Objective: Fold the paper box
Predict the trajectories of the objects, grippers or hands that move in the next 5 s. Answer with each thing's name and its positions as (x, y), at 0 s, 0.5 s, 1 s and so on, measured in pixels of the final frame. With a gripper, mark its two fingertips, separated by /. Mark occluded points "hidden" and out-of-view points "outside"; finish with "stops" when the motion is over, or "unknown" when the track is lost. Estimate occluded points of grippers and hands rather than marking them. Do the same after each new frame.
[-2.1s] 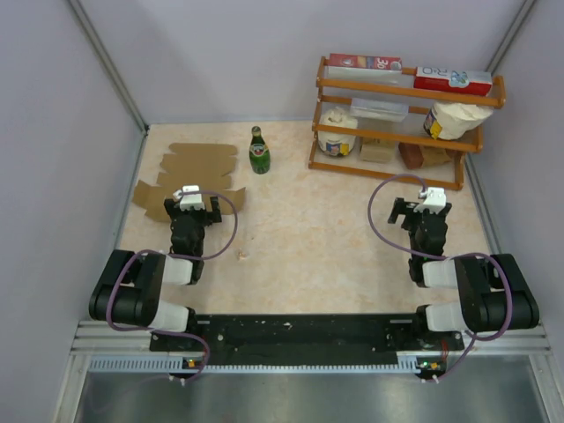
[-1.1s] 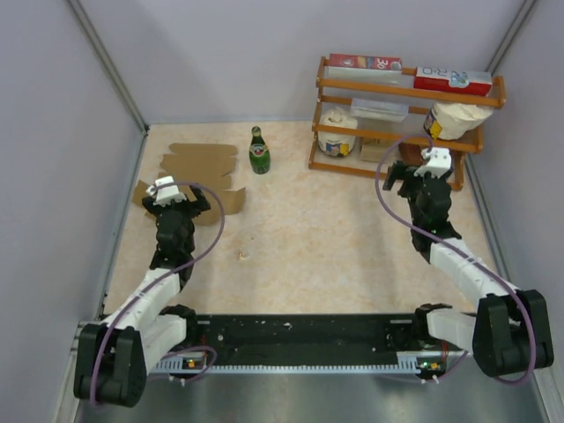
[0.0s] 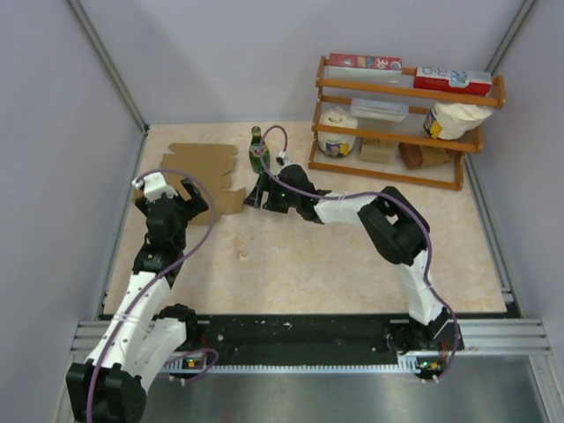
brown cardboard box blank: (192, 183) (192, 184) (187, 188) (180, 185) (193, 160) (255, 198) (316, 258) (306, 279) (305, 278) stops
robot's left gripper: (167, 202)/(196, 189) (167, 204)/(196, 192) (166, 205)/(194, 193) (160, 193)/(181, 184) (141, 182)/(164, 171) (136, 167)/(161, 160) (188, 151)/(212, 159) (259, 185)/(260, 219) (299, 218)/(298, 249) (323, 235)/(322, 257) (327, 250)/(327, 254)
robot's right gripper: (244, 203)/(262, 206) (233, 201)/(244, 204) (235, 207)/(235, 207) (218, 196)/(218, 196) (230, 180)/(230, 180) (311, 179)/(311, 179) (339, 251)/(339, 251) (339, 265)/(339, 265) (338, 263)/(338, 263) stops

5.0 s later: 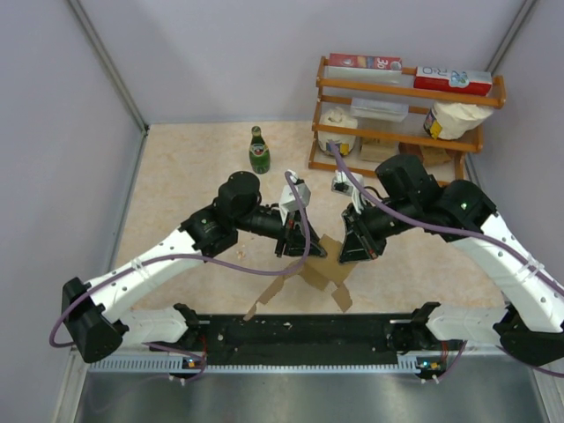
brown cardboard box blank: (307, 275) (307, 280) (339, 257) (339, 247) (312, 243) (295, 246) (287, 251) (299, 252) (312, 253) (326, 252) (324, 256)
robot's left gripper: (327, 251)/(327, 253) (331, 251)/(331, 251) (355, 227)/(355, 227) (335, 203)/(335, 203) (296, 190)/(297, 190) (273, 196)/(276, 197) (274, 212)/(277, 212) (290, 215)/(291, 215) (296, 212)/(296, 212) (296, 215)/(299, 214) (274, 219)/(295, 213)
robot's right gripper: (338, 260)/(338, 259) (338, 254)/(347, 241) (373, 220)/(391, 202) (376, 215)/(396, 199) (369, 215)/(390, 200) (365, 215)/(387, 200) (366, 217)/(387, 203) (362, 219)/(383, 205) (360, 217)/(381, 205) (357, 220)/(378, 207) (355, 222)/(378, 209)

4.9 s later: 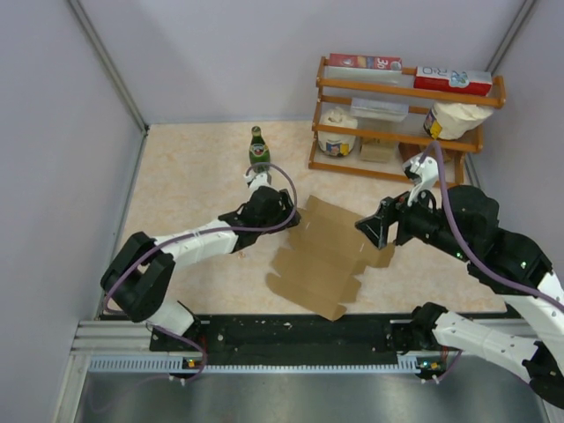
brown cardboard box blank: (324, 256) (324, 256) (324, 256) (324, 256) (324, 256) (322, 256) (320, 256) (314, 251) (308, 246) (313, 248) (319, 253)
robot's left gripper: (278, 222)/(298, 216) (271, 214)/(289, 214) (305, 250)/(310, 252) (310, 263)/(311, 263) (307, 268)/(308, 268) (303, 267)/(303, 267) (301, 267)/(301, 267) (299, 267)/(299, 267) (295, 242)/(299, 243) (269, 217)/(271, 217) (270, 213)/(273, 214)
robot's right gripper: (356, 221)/(378, 208) (353, 205)/(380, 200) (353, 199)/(376, 201) (349, 211)/(370, 212) (344, 212)/(362, 212) (340, 214)/(350, 214) (335, 218)/(341, 217) (338, 222)/(338, 222) (334, 219)/(334, 219) (341, 217)/(341, 217) (343, 225)/(343, 225)

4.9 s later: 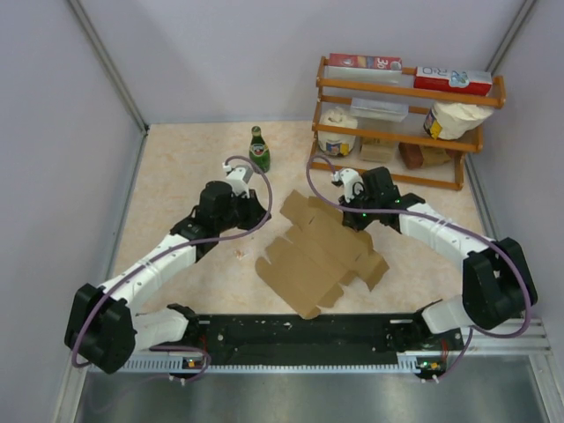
brown cardboard box blank: (318, 253) (322, 252) (322, 254) (323, 261) (324, 263) (322, 260) (324, 258) (328, 256) (328, 265) (331, 262) (329, 260)
robot's left gripper: (268, 215)/(270, 215) (276, 214)/(278, 215) (275, 215)/(279, 216) (268, 208)/(275, 209) (266, 207)/(274, 207) (266, 187)/(273, 187) (273, 189)/(279, 189) (286, 208)/(289, 209) (288, 215)/(290, 216) (289, 225)/(292, 226) (290, 214)/(295, 218)

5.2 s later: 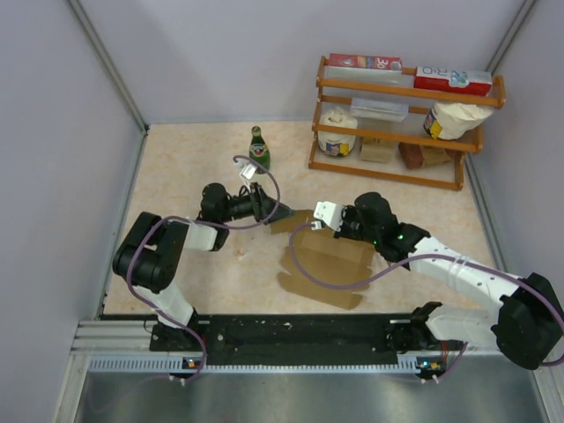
robot's left gripper: (289, 207)/(294, 210) (266, 184)/(275, 182) (280, 212)/(289, 212) (278, 218)/(287, 219) (278, 220)/(288, 224) (281, 223)/(289, 228) (285, 226)/(292, 233) (284, 218)/(289, 224) (270, 195)/(277, 195) (284, 219)/(291, 221) (284, 223)/(289, 226)

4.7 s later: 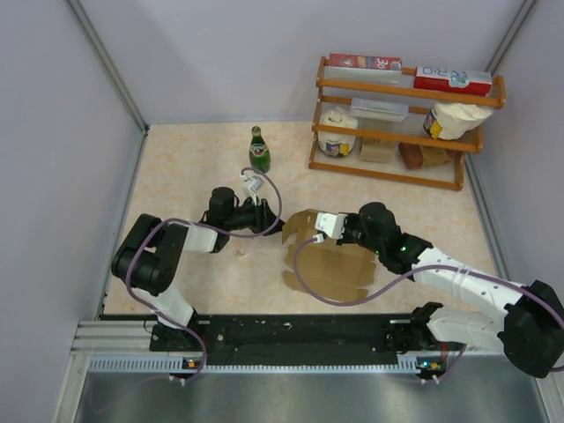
brown cardboard box blank: (330, 257) (331, 259) (331, 259) (330, 262) (328, 264) (325, 267) (323, 269) stops
robot's left gripper: (283, 223)/(289, 225) (286, 224)/(291, 228) (289, 228)/(295, 234) (290, 231)/(297, 238) (271, 205)/(281, 211) (291, 220)/(291, 220) (296, 219)/(296, 219) (302, 229)/(302, 229) (306, 232)/(306, 232) (302, 231)/(302, 231) (279, 235)/(279, 235)
robot's right gripper: (341, 216)/(341, 216) (340, 218)/(340, 218) (339, 218)/(339, 218) (337, 221)/(337, 221) (338, 224)/(338, 224) (333, 228)/(333, 228) stops

